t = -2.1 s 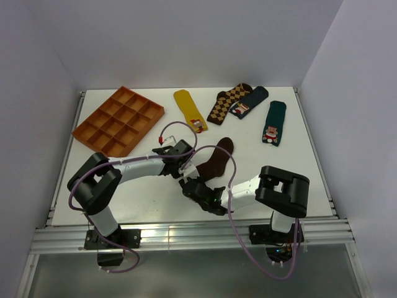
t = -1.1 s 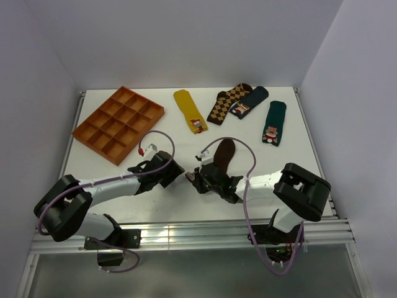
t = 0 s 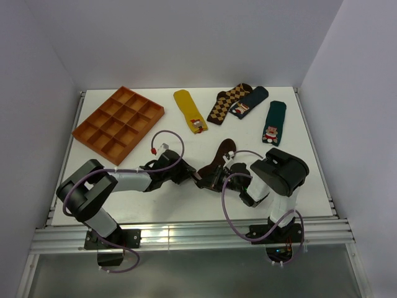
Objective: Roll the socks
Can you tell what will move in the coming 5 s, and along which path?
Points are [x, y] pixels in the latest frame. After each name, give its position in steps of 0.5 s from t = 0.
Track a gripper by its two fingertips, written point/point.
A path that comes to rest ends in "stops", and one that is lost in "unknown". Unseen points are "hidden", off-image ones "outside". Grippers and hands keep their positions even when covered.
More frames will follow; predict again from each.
brown sock with striped cuff: [215, 164] [215, 164] [214, 164] [211, 163] [209, 158] [209, 156] [209, 156] [210, 155] [211, 156] [210, 158] [209, 161]
robot's left gripper: [190, 175]/[195, 170] [192, 176]/[195, 174] [191, 176]/[192, 175] [188, 175]/[189, 175] [189, 174]/[190, 173] [197, 173]/[198, 173] [194, 174]/[195, 173] [193, 174]/[194, 173] [193, 174]/[194, 174] [193, 174]/[194, 174] [179, 178]/[188, 174]
robot's right gripper: [198, 183]/[198, 183] [198, 183]/[198, 183] [199, 179]/[202, 180] [205, 165]/[210, 165] [204, 157]/[209, 158] [204, 157]/[209, 158] [210, 157]/[217, 156] [201, 182]/[208, 177] [196, 183]/[202, 178] [194, 184]/[199, 179] [193, 184]/[193, 184]

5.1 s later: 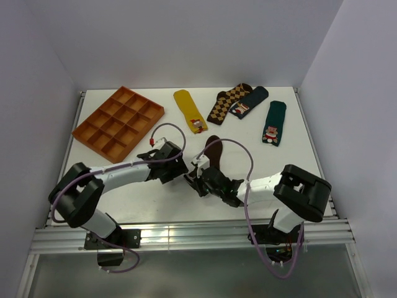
robot's left gripper: [173, 178]/[186, 171] [172, 176]/[183, 167] [180, 182]/[191, 174] [185, 181]/[193, 175] [186, 182]/[193, 175] [186, 182]/[191, 177] [188, 180]/[188, 180] [190, 177]/[190, 177] [188, 176]/[188, 176] [186, 177]/[186, 177] [185, 176]/[185, 176]
robot's right gripper: [193, 184]/[193, 184] [196, 185]/[196, 185] [195, 186]/[195, 186] [196, 187]/[196, 187] [196, 186]/[196, 186] [195, 187]/[195, 187] [195, 187]/[195, 187] [198, 181]/[199, 182] [196, 180]/[200, 178] [190, 190]/[195, 185] [184, 189]/[190, 184]

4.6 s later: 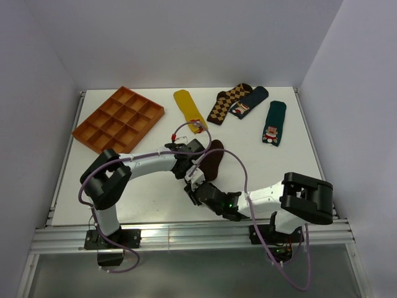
robot's left gripper: [185, 176]/[185, 176] [185, 176]/[185, 176] [184, 176]/[184, 176] [184, 176]/[184, 176] [185, 176]/[185, 176] [184, 175]/[184, 175] [180, 177]/[185, 175] [177, 175]/[186, 169] [180, 177]/[189, 171] [184, 181]/[192, 175] [187, 183]/[193, 179]
robot's right gripper: [187, 190]/[193, 185] [184, 189]/[189, 185] [185, 187]/[190, 183] [186, 186]/[192, 181] [185, 188]/[191, 183] [185, 186]/[189, 182] [190, 185]/[190, 185] [196, 186]/[196, 186] [198, 186]/[198, 186] stops

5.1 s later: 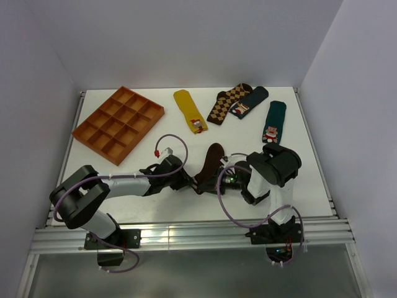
brown sock with striped cuff: [208, 169] [205, 169] [204, 169] [202, 168] [200, 168] [199, 168] [200, 168] [200, 168] [198, 168] stops
robot's left gripper: [189, 182]/[192, 180] [187, 179]/[187, 179] [182, 179]/[182, 179] stops
robot's right gripper: [198, 188]/[198, 188] [198, 178]/[200, 179] [205, 162]/[208, 163] [207, 158]/[211, 158] [198, 174]/[204, 171] [189, 187]/[195, 183] [182, 185]/[188, 181] [185, 187]/[188, 186] [189, 181]/[196, 179] [191, 173]/[197, 172] [189, 171]/[195, 170]

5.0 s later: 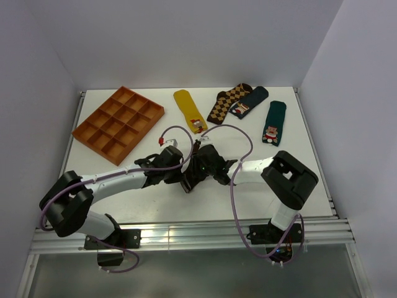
robot's left gripper: [183, 178]/[183, 178] [180, 183]/[180, 183] [180, 183]/[180, 183] [180, 183]/[180, 183] [180, 183]/[180, 183] [169, 185]/[179, 179] [164, 182]/[174, 174] [171, 184]/[179, 178] [174, 183]/[181, 177] [174, 183]/[181, 177] [177, 181]/[183, 176]
robot's right gripper: [190, 171]/[195, 170] [189, 170]/[195, 169] [191, 179]/[198, 175] [185, 193]/[191, 187] [184, 191]/[186, 189] [186, 187]/[186, 187] [186, 186]/[186, 186] [189, 185]/[189, 185] stops

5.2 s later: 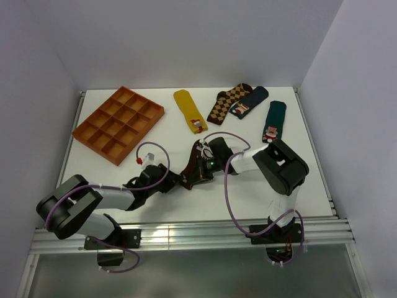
robot's left gripper: [179, 180]/[182, 177] [181, 178]/[182, 177] [179, 178]/[180, 178] [179, 179]/[180, 179] [180, 180]/[180, 179] [180, 179]/[181, 179] [167, 183]/[180, 174] [166, 181]/[176, 173] [170, 182]/[179, 174] [174, 180]/[180, 175] [178, 178]/[178, 177]
robot's right gripper: [188, 183]/[188, 183] [190, 179]/[194, 179] [187, 179]/[194, 174] [183, 187]/[189, 180] [182, 191]/[187, 184] [185, 186]/[185, 186] [184, 186]/[184, 186] [184, 186]/[185, 186] [184, 186]/[184, 186] [183, 186]/[184, 186] [186, 183]/[187, 183]

